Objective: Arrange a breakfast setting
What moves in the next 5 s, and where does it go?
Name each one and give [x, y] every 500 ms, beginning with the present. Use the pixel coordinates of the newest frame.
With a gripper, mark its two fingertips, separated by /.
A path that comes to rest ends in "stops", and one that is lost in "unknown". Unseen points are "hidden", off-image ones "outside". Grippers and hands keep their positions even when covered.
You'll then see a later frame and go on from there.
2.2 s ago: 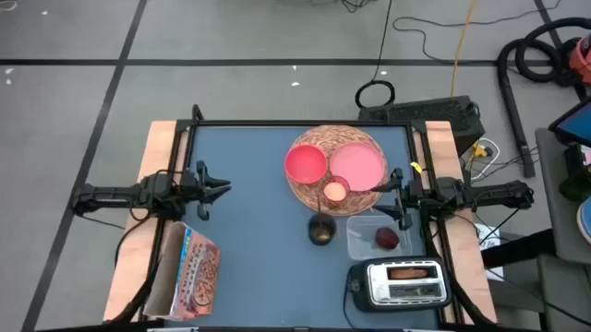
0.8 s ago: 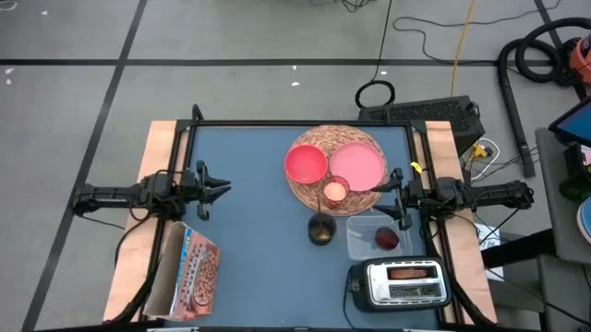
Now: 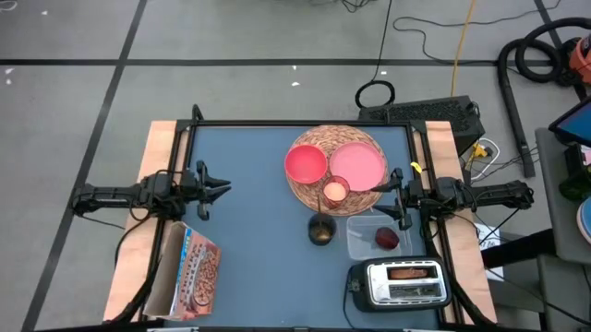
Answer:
robot's left gripper: [231, 184]/[231, 188] [231, 183]/[231, 188] [227, 171]/[228, 186] [202, 148]/[200, 165] [205, 141]/[206, 158] [186, 170]/[194, 176] [176, 205]/[191, 205] [160, 229]/[181, 228] [149, 252]/[173, 256] [156, 261]/[178, 272] [168, 259]/[183, 269]

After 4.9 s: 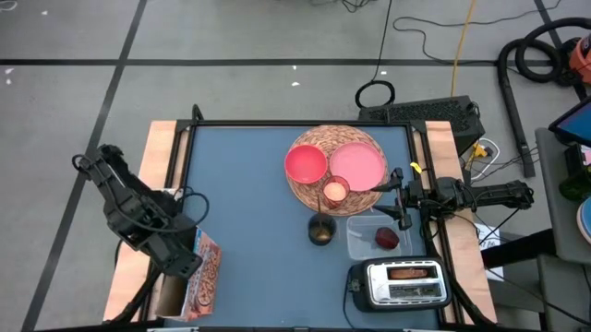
Cheerios Protein cereal box: [188, 273] [185, 273] [184, 267] [192, 247] [213, 211] [232, 186] [249, 165] [265, 147] [279, 142] [285, 155] [287, 164]
robot's left gripper: [167, 258]/[185, 270] [173, 262]/[178, 266] [175, 260]/[175, 260] [183, 236]/[183, 236] [200, 198]/[200, 198] [215, 178]/[215, 178] [226, 162]/[226, 162] [241, 141]/[241, 141] [259, 140]/[259, 140] [264, 150]/[264, 150] [262, 153]/[262, 153]
robot's right gripper: [371, 208]/[369, 193] [371, 208]/[369, 193] [371, 208]/[369, 193] [371, 208]/[369, 193] [371, 208]/[369, 193] [375, 204]/[373, 187] [377, 198]/[376, 176] [375, 191]/[379, 167] [380, 187]/[381, 165] [388, 175]/[390, 152] [370, 146]/[381, 122]

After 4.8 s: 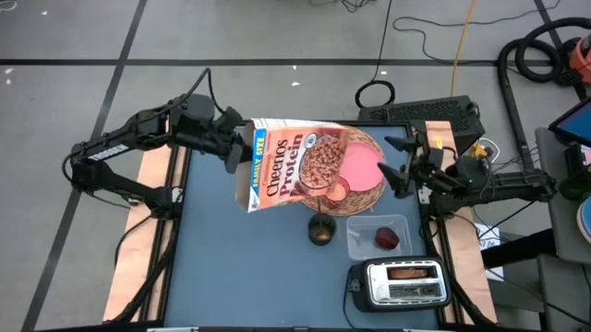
Cheerios Protein cereal box: [289, 163] [284, 166] [280, 192] [286, 203] [289, 208] [290, 202] [286, 200] [285, 199] [284, 198] [284, 194] [298, 165]
robot's left gripper: [263, 154]/[263, 154] [257, 158]/[257, 158] [250, 181]/[250, 181] [256, 196]/[256, 196] [262, 197]/[262, 197] [265, 186]/[265, 186] [266, 184]/[266, 184] [266, 183]/[266, 184] [266, 176]/[266, 180] [246, 162]/[245, 167] [195, 144]/[193, 151]
robot's right gripper: [377, 160]/[384, 135] [357, 143]/[367, 117] [356, 158]/[353, 131] [344, 180]/[332, 158] [341, 198]/[323, 179] [341, 209]/[322, 188] [330, 200]/[321, 186] [325, 191]/[321, 185] [324, 190]/[321, 185] [324, 186]/[322, 183] [329, 166]/[328, 162]

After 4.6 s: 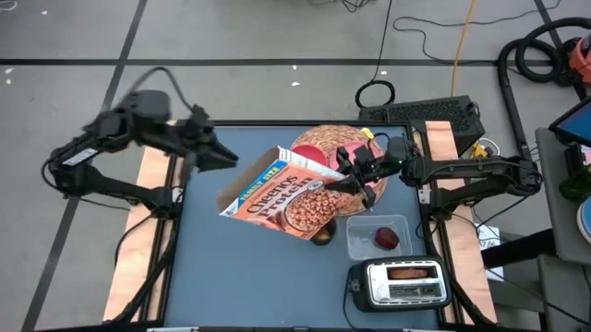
Cheerios Protein cereal box: [284, 194] [301, 158] [319, 123] [340, 95] [344, 93] [325, 93] [331, 91] [344, 87] [347, 86] [345, 88] [338, 90]
robot's left gripper: [237, 158]/[235, 164] [192, 141]/[191, 148] [234, 159]/[234, 165] [261, 159]/[261, 165] [270, 154]/[270, 163] [278, 149]/[278, 171] [303, 148]/[303, 172] [307, 133]/[308, 161] [306, 128]/[308, 155] [304, 122]/[307, 148] [299, 120]/[301, 147]
robot's right gripper: [325, 185]/[323, 181] [332, 158]/[330, 154] [351, 137]/[350, 133] [363, 124]/[362, 119] [359, 124]/[359, 119] [350, 123]/[351, 119] [350, 123]/[351, 119] [351, 123]/[351, 119] [351, 123]/[351, 119] [350, 123]/[350, 121] [345, 124]/[345, 122]

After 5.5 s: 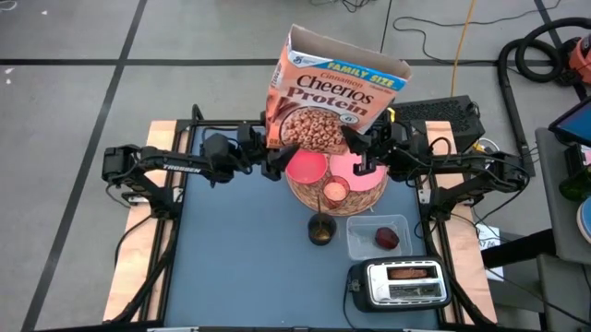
Cheerios Protein cereal box: [333, 91] [333, 91] [334, 92] [332, 90] [326, 84] [307, 80] [277, 97] [263, 115] [258, 134] [257, 137] [260, 142]
robot's left gripper: [297, 119]/[299, 146] [297, 122]/[299, 138] [297, 122]/[299, 138] [297, 122]/[299, 138] [289, 114]/[292, 130] [264, 109]/[268, 125] [232, 117]/[237, 132] [225, 133]/[230, 146] [222, 144]/[227, 156] stops
robot's right gripper: [342, 125]/[342, 123] [341, 125]/[341, 123] [341, 126]/[341, 122] [333, 135]/[334, 118] [338, 144]/[341, 126] [347, 151]/[349, 132] [346, 152]/[349, 133] [346, 152]/[349, 133] [346, 152]/[349, 133] [345, 155]/[347, 136] [344, 156]/[347, 137]

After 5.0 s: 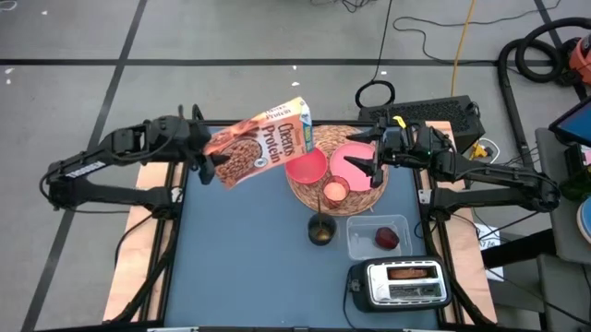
Cheerios Protein cereal box: [260, 142] [263, 146] [266, 156] [265, 145] [260, 152] [262, 153] [263, 153] [264, 152] stops

